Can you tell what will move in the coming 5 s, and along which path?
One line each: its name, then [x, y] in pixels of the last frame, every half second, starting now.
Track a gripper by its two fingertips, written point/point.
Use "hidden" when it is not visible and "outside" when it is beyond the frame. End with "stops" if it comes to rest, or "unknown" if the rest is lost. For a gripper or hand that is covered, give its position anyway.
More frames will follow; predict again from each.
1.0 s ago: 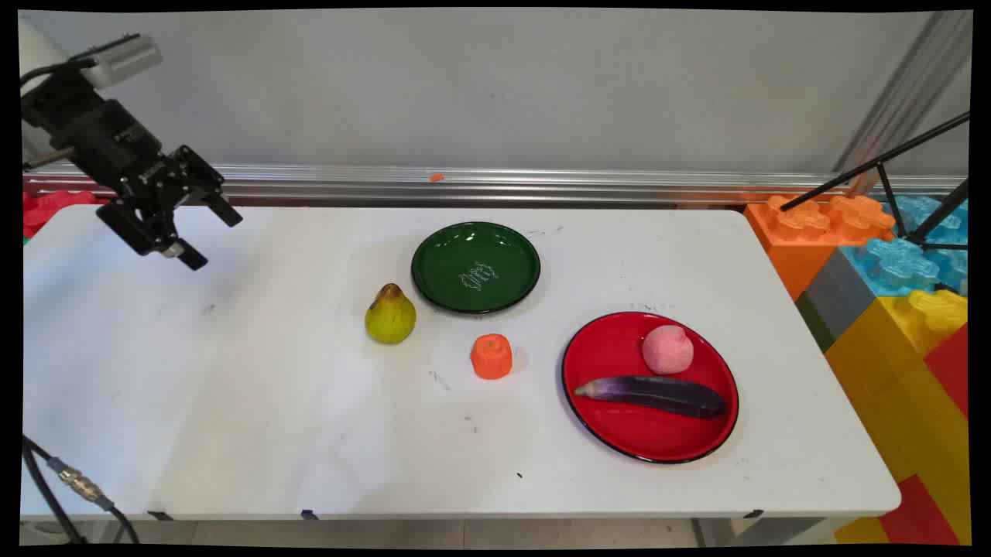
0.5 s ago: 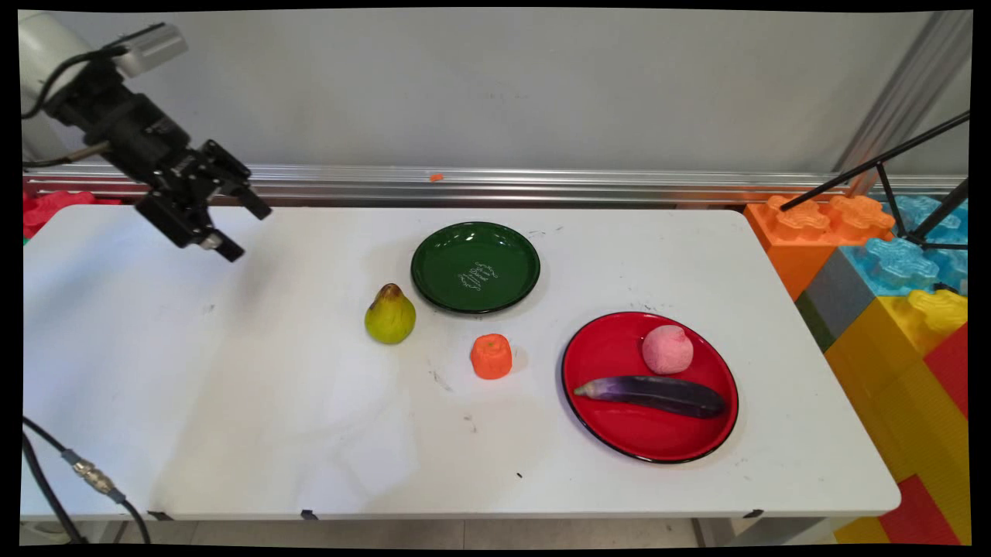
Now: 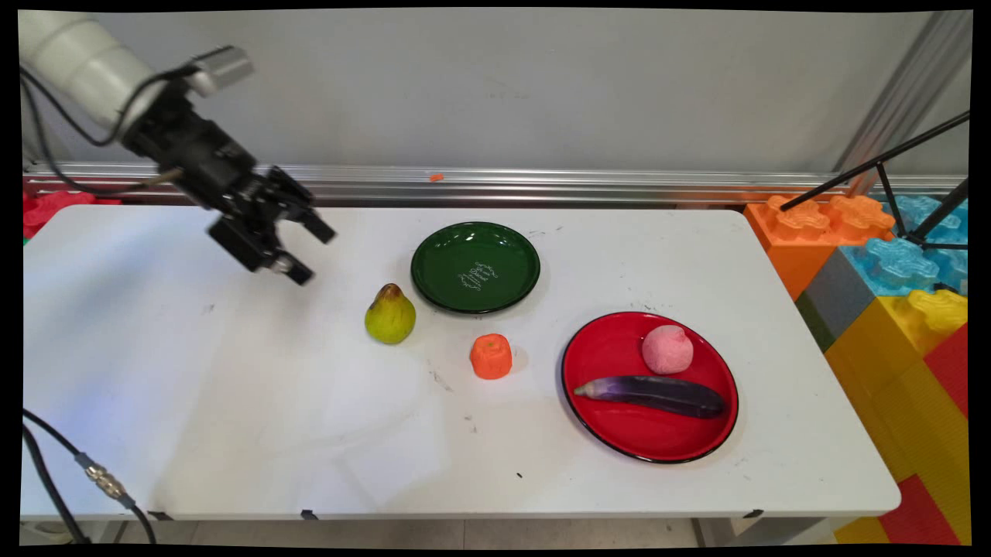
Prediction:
purple eggplant: [653, 396] [653, 396] [653, 396] [653, 396] [653, 396] [653, 396] [653, 396] [661, 393] [670, 369] [625, 350] [523, 356]
robot gripper: [308, 278]/[331, 237] [397, 304]/[415, 262] [496, 341]/[503, 292] [568, 381]/[572, 326] [602, 401]/[603, 347] [618, 411]/[615, 360] [627, 404]/[624, 373] [634, 399]/[631, 378] [639, 377]/[636, 354] [588, 356]/[587, 331] [488, 359]/[494, 334]

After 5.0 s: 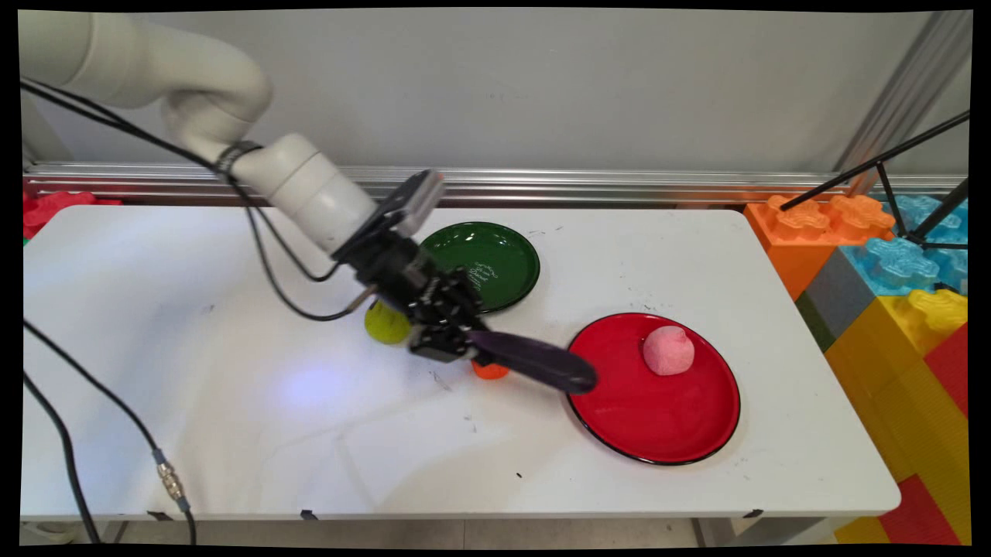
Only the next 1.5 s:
purple eggplant: [523, 356] [460, 382] [435, 402] [438, 409]
robot gripper: [488, 359]/[494, 334] [426, 383]/[435, 359] [404, 402]/[415, 381] [407, 410]/[423, 378]

